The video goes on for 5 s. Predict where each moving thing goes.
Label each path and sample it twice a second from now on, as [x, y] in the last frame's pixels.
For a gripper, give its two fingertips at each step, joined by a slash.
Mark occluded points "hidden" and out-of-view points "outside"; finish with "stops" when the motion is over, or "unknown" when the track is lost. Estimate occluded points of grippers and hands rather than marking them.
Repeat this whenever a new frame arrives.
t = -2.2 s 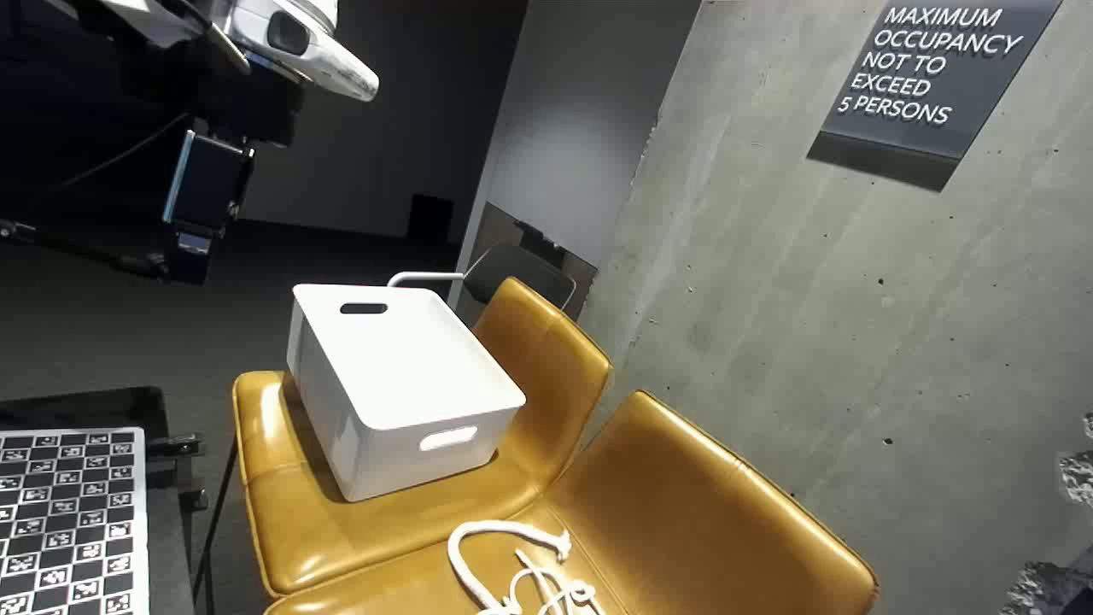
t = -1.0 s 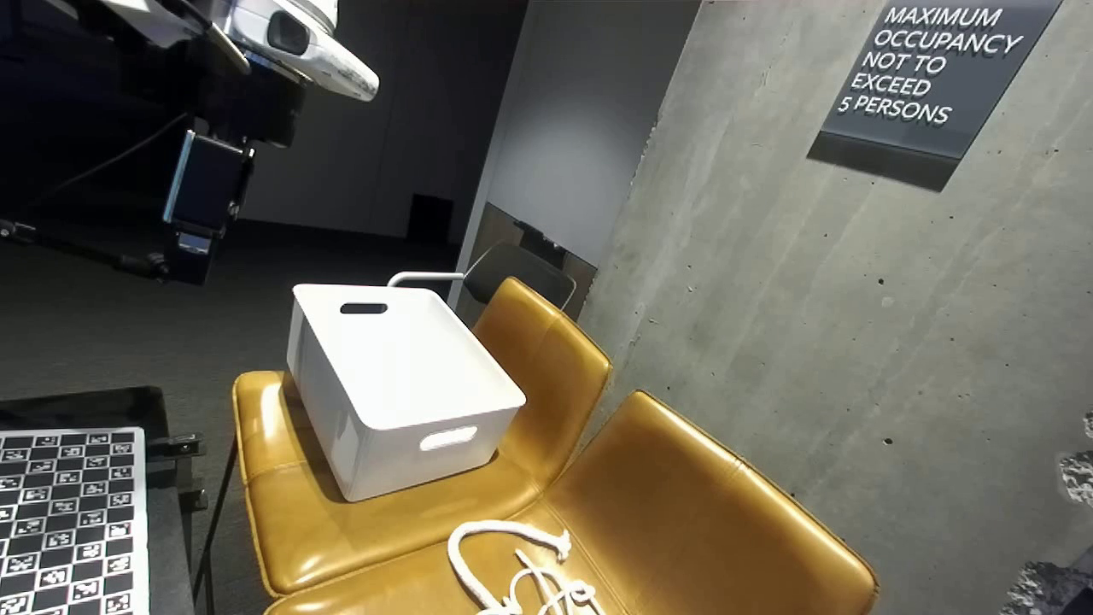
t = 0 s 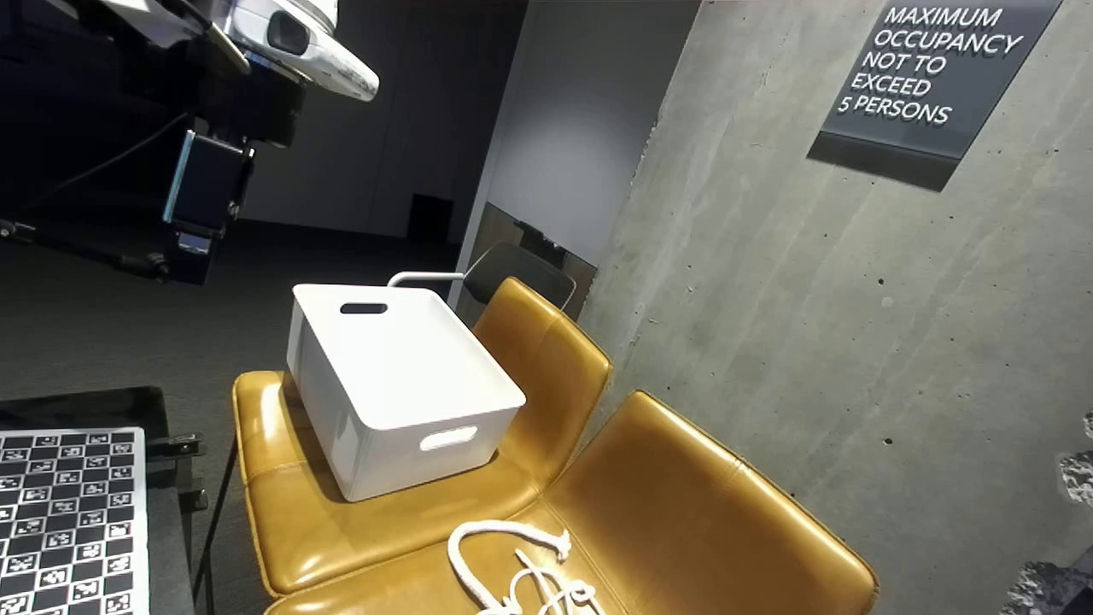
thick white rope: [499, 565] [499, 565] [499, 565] [499, 565] [499, 565] [498, 565] [498, 565] [497, 565] [501, 563] [520, 523] [558, 410]
gripper: [188, 281]/[205, 259] [241, 302]/[244, 281] [403, 400]/[402, 361] [451, 478]/[470, 429] [479, 527]/[504, 481] [467, 551]/[493, 509] [452, 577]/[478, 537] [455, 584]/[471, 560] [461, 588]/[462, 587] [511, 496]/[511, 496] [589, 344]/[589, 344]

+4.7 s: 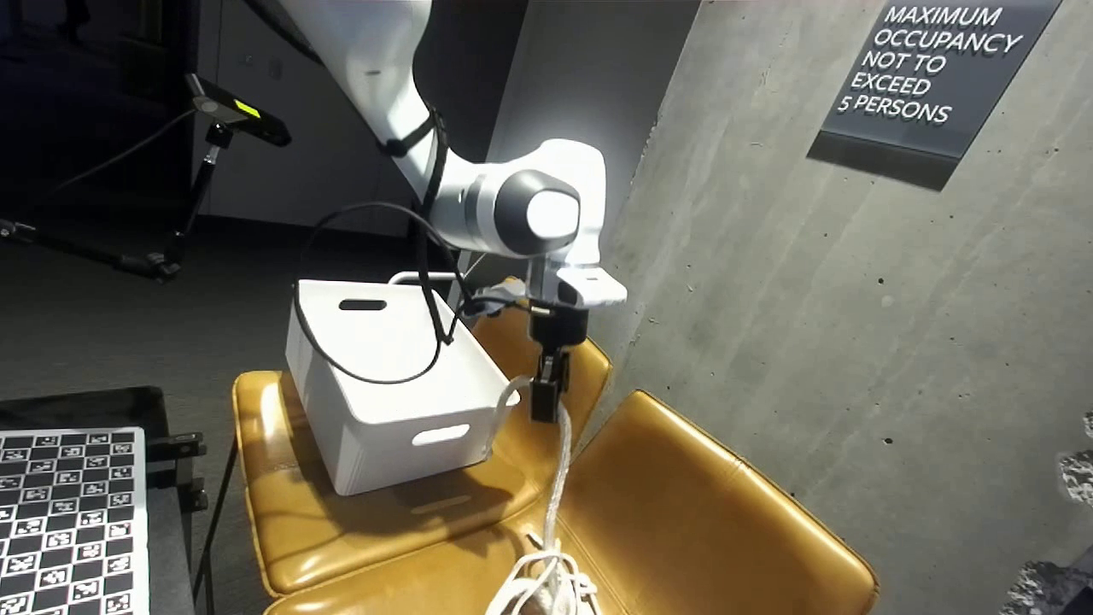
thick white rope: [533, 492] [576, 340] [553, 205] [477, 230] [416, 267] [397, 341] [384, 402] stops
gripper: [551, 428]/[551, 428] [610, 264]/[610, 264] [573, 108]/[573, 108] [485, 152]/[485, 152] [430, 219]/[430, 219] [413, 277]/[414, 275] [423, 374]/[430, 360] [447, 407]/[460, 386] [442, 408]/[455, 388] [443, 394]/[450, 375] [449, 399]/[450, 380]

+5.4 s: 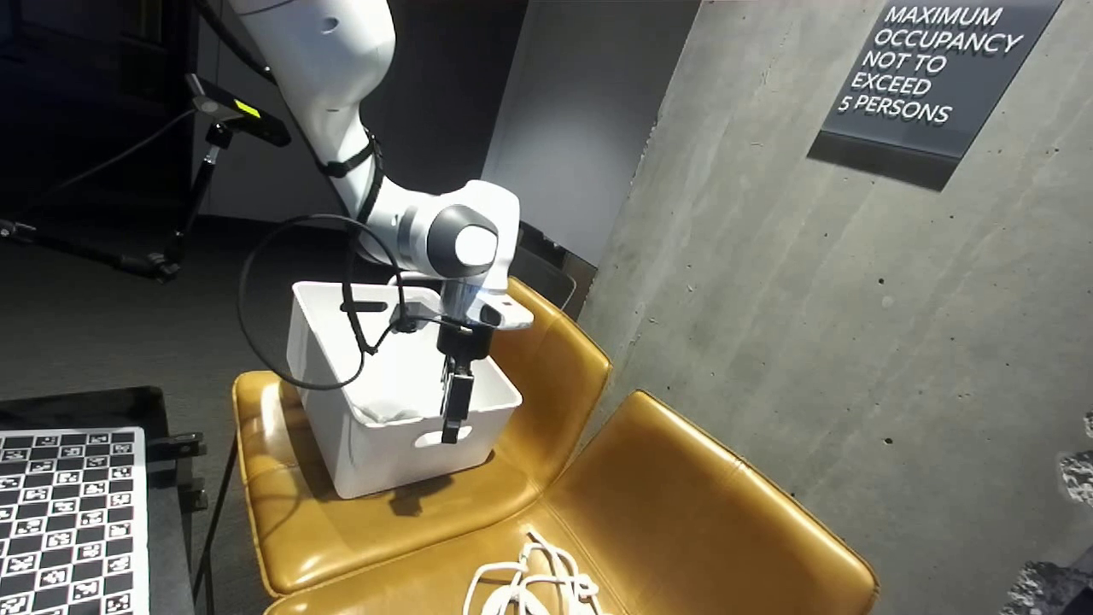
white plastic bin: [401, 389] [415, 404] [429, 418] [437, 433] [425, 444] stops
thick white rope: [389, 407] [401, 419] [413, 432] [422, 445] [422, 454] stops
gripper: [450, 441]/[447, 416] [440, 449]/[438, 436] [447, 452]/[445, 448] [485, 484]/[482, 480] [495, 497]/[486, 481] [528, 464]/[510, 430] [576, 612]/[553, 541] outside outside outside outside

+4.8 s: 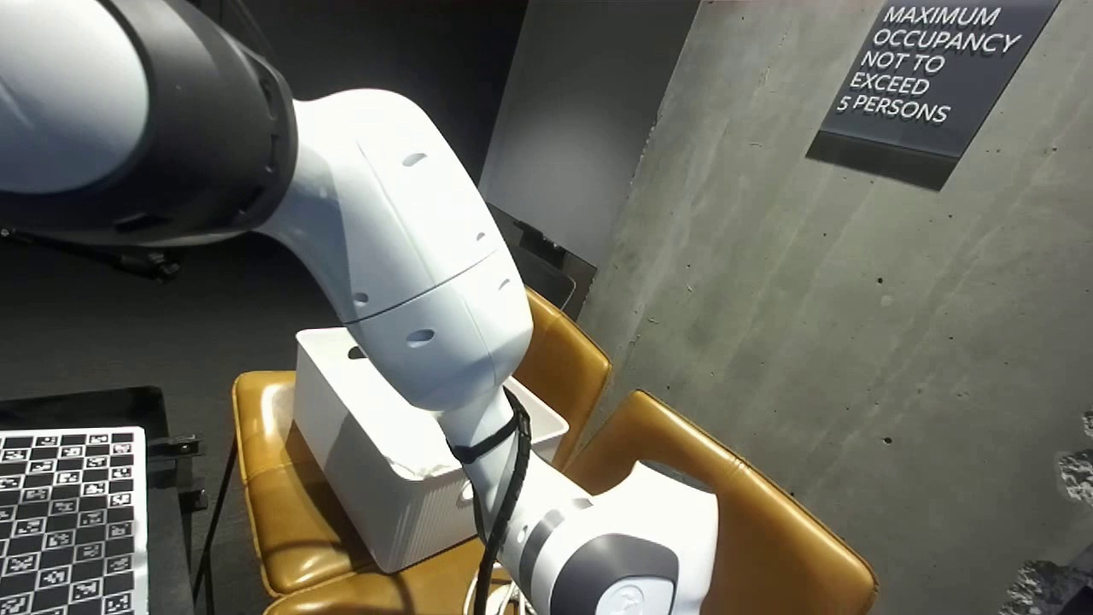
thick braided off-white rope: hidden hidden hidden hidden [615, 507] [602, 404] [558, 261] [494, 182] [457, 218] [438, 313] [418, 408]
gripper: outside outside outside outside [654, 496]/[652, 493] [641, 314]/[638, 313] [592, 151]/[589, 151] [519, 57]/[517, 57] [518, 112]/[516, 113] [508, 185]/[500, 187] [539, 244]/[519, 246]

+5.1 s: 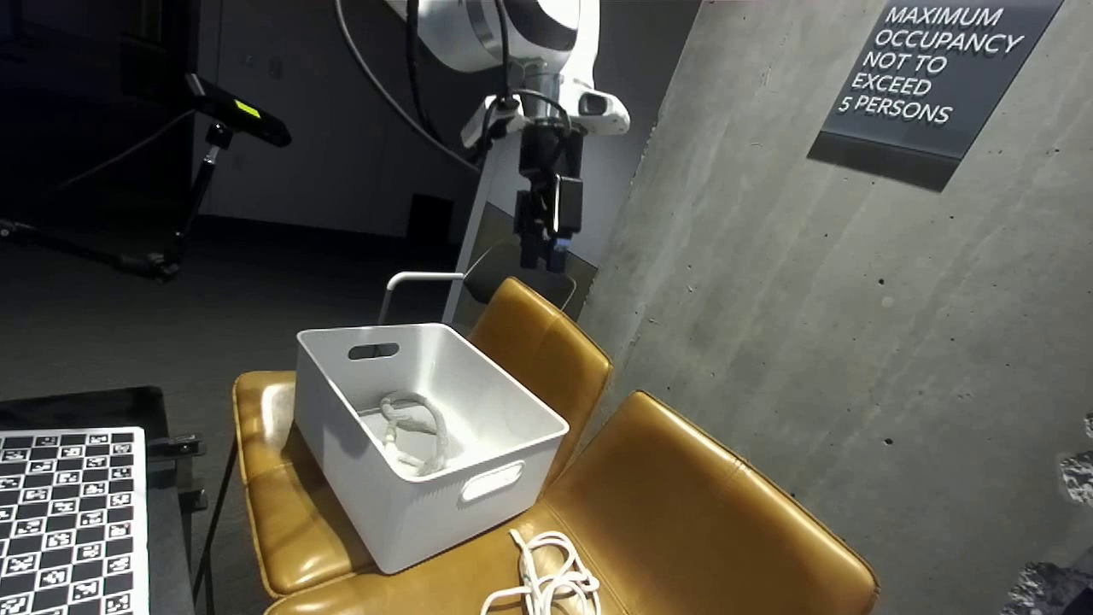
gripper: [557, 272]/[532, 269] [582, 460]/[556, 423] [549, 607]/[535, 543] outside/[517, 562] outside/[517, 566] outside/[523, 564] outside/[536, 571] outside/[540, 587] outside/[515, 591] outside outside

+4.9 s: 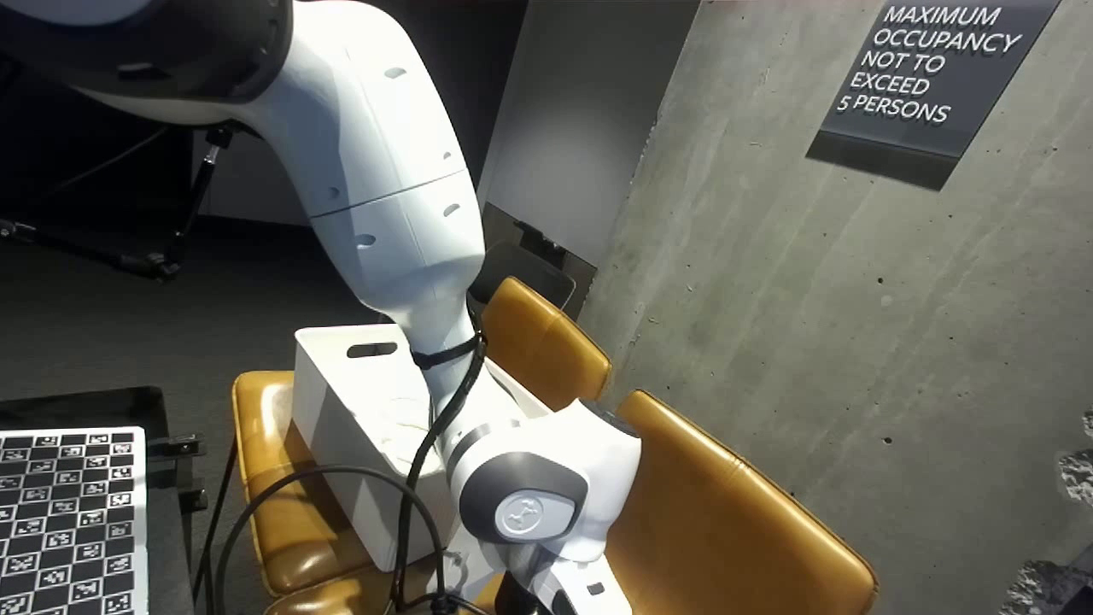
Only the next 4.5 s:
thin white cord: hidden [548, 581] hidden hidden hidden [582, 593] [622, 534] [617, 450] [590, 400] [582, 384]
gripper: outside outside outside outside outside outside [698, 425]/[698, 424] [703, 204]/[702, 203] [678, 74]/[677, 73] [654, 67]/[653, 66]

